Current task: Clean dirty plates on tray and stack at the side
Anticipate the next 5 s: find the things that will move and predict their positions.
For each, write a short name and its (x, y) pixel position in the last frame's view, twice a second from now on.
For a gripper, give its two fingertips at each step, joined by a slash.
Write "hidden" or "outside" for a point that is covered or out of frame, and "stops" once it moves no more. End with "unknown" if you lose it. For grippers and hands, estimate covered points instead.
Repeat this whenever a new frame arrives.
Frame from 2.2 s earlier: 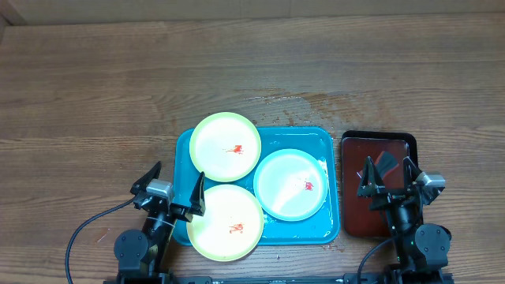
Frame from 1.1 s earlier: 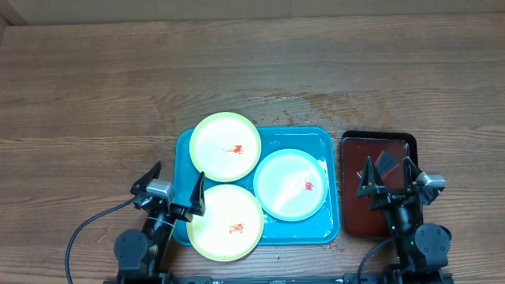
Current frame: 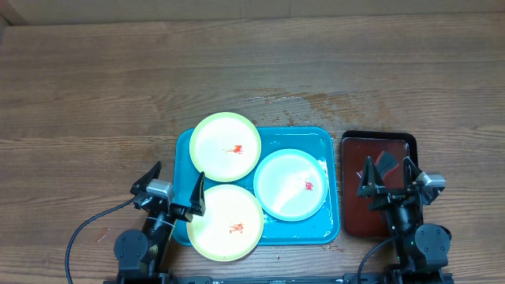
robot's left gripper: (162, 163)/(202, 173) (162, 164)/(202, 173) (162, 163)/(202, 173) (162, 163)/(202, 173) (162, 163)/(202, 173) (162, 163)/(202, 173) (160, 162)/(201, 172) (167, 165)/(205, 175) (183, 140)/(218, 147) (239, 144)/(272, 154) (234, 156)/(268, 164)
robot's right gripper: (369, 157)/(406, 159) (369, 157)/(406, 159) (369, 157)/(406, 159) (369, 157)/(406, 159) (369, 157)/(406, 159) (369, 157)/(406, 159) (364, 161)/(398, 162) (361, 149)/(396, 154) (337, 138)/(371, 152) (343, 154)/(379, 172) (355, 152)/(383, 182)

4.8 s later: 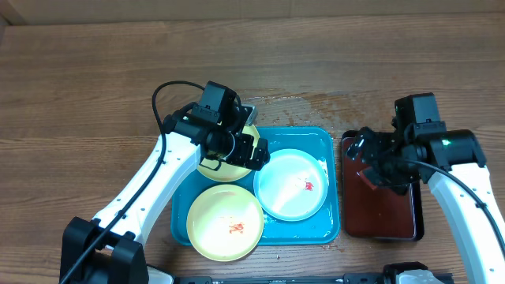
light blue plate: (290, 185) (290, 185) (290, 185) (293, 184) (294, 182) (294, 179) (294, 177) (294, 176) (295, 175) (293, 172) (291, 169)
yellow plate: (225, 222) (225, 222) (225, 222) (217, 224) (211, 225) stops
pink and dark green sponge: (378, 170) (378, 170) (378, 170) (378, 170) (378, 168) (377, 162) (377, 156) (332, 153) (311, 178) (302, 178) (293, 171)
robot's left gripper: (234, 152)/(267, 159) (248, 170)/(270, 179) (248, 186)/(262, 190) (260, 181)/(260, 181) (258, 177)/(258, 177) (258, 177)/(258, 177) (258, 177)/(258, 177) (258, 177)/(258, 177) (260, 176)/(260, 176) (261, 176)/(261, 176) (257, 175)/(257, 175)
robot's right gripper: (348, 151)/(381, 177) (365, 156)/(390, 187) (367, 151)/(392, 183) (376, 153)/(389, 170) (382, 165)/(389, 174) (382, 174)/(382, 175) (386, 156)/(386, 156) (334, 156)/(334, 156) (310, 180)/(310, 180) (319, 183)/(319, 183) (296, 171)/(296, 171)

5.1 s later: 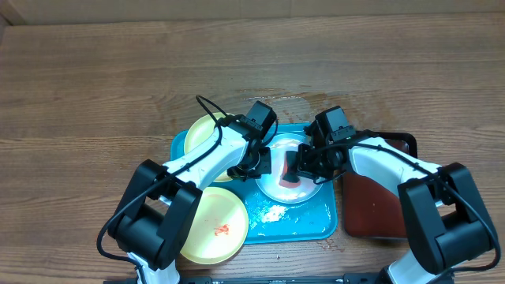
light blue plate: (290, 168) (296, 177) (302, 185) (303, 187) (304, 186) (304, 186) (302, 185) (298, 181) stops
yellow plate: (219, 147) (224, 147) (228, 147) stops
pink and dark green sponge: (291, 170) (301, 180) (310, 190) (309, 187) (305, 173) (318, 185) (319, 191) (297, 178) (292, 163) (326, 156) (383, 164)
black tub of reddish water: (382, 186) (383, 187) (383, 187) (383, 187) (383, 187) (383, 187) (382, 183) (379, 175) stops
robot's left gripper: (257, 175)/(257, 175) (263, 175)/(263, 175) (268, 181)/(268, 181) (268, 181)/(268, 181) (268, 181)/(268, 181) (268, 181)/(268, 181) (267, 181)/(267, 181) stops
robot's right gripper: (292, 171)/(292, 171) (305, 165)/(305, 165) (317, 189)/(317, 189) (296, 185)/(296, 185) (303, 173)/(303, 173) (336, 194)/(336, 194) (322, 192)/(322, 192) (292, 174)/(292, 174) (300, 169)/(300, 169) (325, 149)/(325, 149) (393, 162)/(393, 162)

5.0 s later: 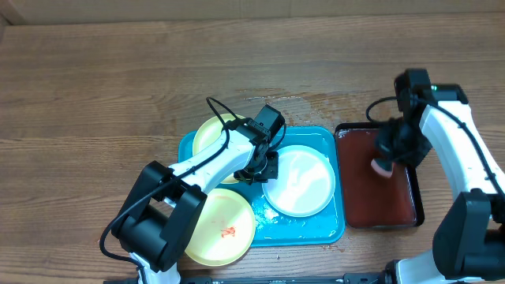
light blue plate: (298, 181) (299, 181) (299, 181) (300, 181) (304, 177) (307, 164) (301, 159) (301, 156) (309, 153) (314, 149) (339, 162)
pink and dark green sponge: (383, 162) (378, 175) (375, 183) (377, 181) stops
robot's left gripper: (264, 179)/(264, 179) (264, 179)/(264, 179) (264, 179)/(264, 179) (265, 180)/(265, 180) (270, 173)/(270, 173) (277, 149)/(277, 149) (267, 151)/(268, 151) (267, 141)/(267, 141) (270, 143)/(271, 143) (278, 132)/(279, 132) (308, 143)/(308, 143)
robot's right gripper: (392, 158)/(392, 158) (384, 178)/(390, 182) (373, 172)/(400, 190) (377, 141)/(416, 162) (366, 112)/(408, 129) (369, 94)/(412, 110) (374, 87)/(419, 102) (375, 89)/(421, 104) (376, 91)/(423, 105) (384, 64)/(434, 77) (402, 28)/(458, 38)

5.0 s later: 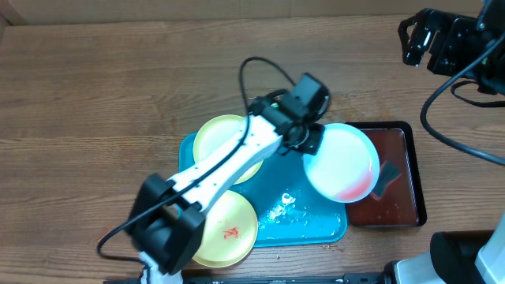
light blue plate: (341, 163) (356, 133) (369, 136) (378, 135) (376, 130) (375, 122) (391, 137) (373, 142) (330, 121) (262, 91) (176, 121)
robot's left gripper: (310, 142)/(310, 142) (329, 108)/(329, 108) (355, 114)/(355, 114) (364, 112)/(364, 112) (371, 107)/(371, 107) (368, 99)/(368, 99) (386, 118)/(386, 118) (368, 137)/(368, 137) (282, 93)/(283, 93) (225, 86)/(226, 86) (136, 131)/(137, 131)
robot's right gripper: (401, 28)/(457, 38) (399, 23)/(454, 32) (402, 12)/(458, 20) (406, 15)/(464, 22) (403, 16)/(460, 22) (402, 17)/(458, 23) (399, 18)/(454, 24) (397, 24)/(451, 31) (393, 34)/(446, 43) (382, 41)/(430, 55) (371, 52)/(416, 68)

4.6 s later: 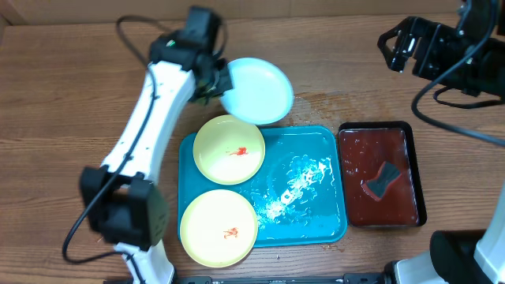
light blue plate: (256, 91) (164, 126) (130, 145) (141, 148) stops
yellow plate: (229, 150) (229, 150) (229, 150) (229, 150) (230, 149) (233, 148) (236, 147) (242, 147) (251, 149) stops
robot's left gripper: (219, 89)/(220, 89) (121, 141)/(121, 141) (103, 169)/(103, 169) (107, 183)/(116, 167) (152, 149)/(178, 135) (184, 151)/(203, 147) (201, 149)/(202, 149) (211, 149)/(211, 149) (220, 151)/(220, 151) stops
robot's right gripper: (380, 42)/(427, 57) (371, 53)/(415, 69) (360, 56)/(405, 70) (360, 56)/(405, 70) (360, 56)/(405, 70) (360, 56)/(405, 70) (360, 56)/(405, 70) (362, 80)/(403, 100) (365, 124)/(401, 144) (381, 155)/(399, 168) (380, 171)/(396, 185)

